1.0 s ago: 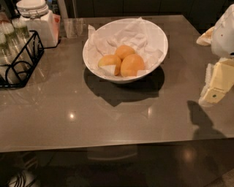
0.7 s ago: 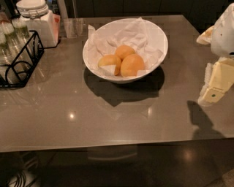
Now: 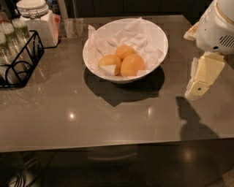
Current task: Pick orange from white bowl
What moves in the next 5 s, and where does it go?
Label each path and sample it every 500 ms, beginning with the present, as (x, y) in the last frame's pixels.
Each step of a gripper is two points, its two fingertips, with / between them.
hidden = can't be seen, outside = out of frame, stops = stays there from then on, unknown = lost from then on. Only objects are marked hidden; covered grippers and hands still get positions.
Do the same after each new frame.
robot gripper: (189, 96)/(185, 37) (170, 85)/(169, 32) (156, 77)/(155, 29) (152, 73)/(153, 29) (147, 68)/(151, 29) (139, 63)/(144, 31) (127, 59)/(130, 36) (120, 59)/(124, 39) (123, 62)/(128, 43) (128, 64)/(133, 45) (129, 68)/(135, 49)

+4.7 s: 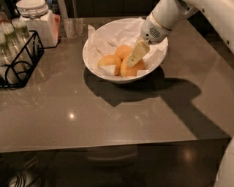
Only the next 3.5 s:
large orange: (132, 66) (132, 66) (132, 66) (132, 65) (133, 65) (134, 64) (138, 58) (148, 49)
robot gripper: (129, 65)/(134, 46) (129, 69)/(135, 50) (129, 73)/(135, 54) (129, 75)/(135, 56) (129, 75)/(135, 57) (130, 75)/(137, 57) (135, 69)/(141, 51) (144, 63)/(150, 41)

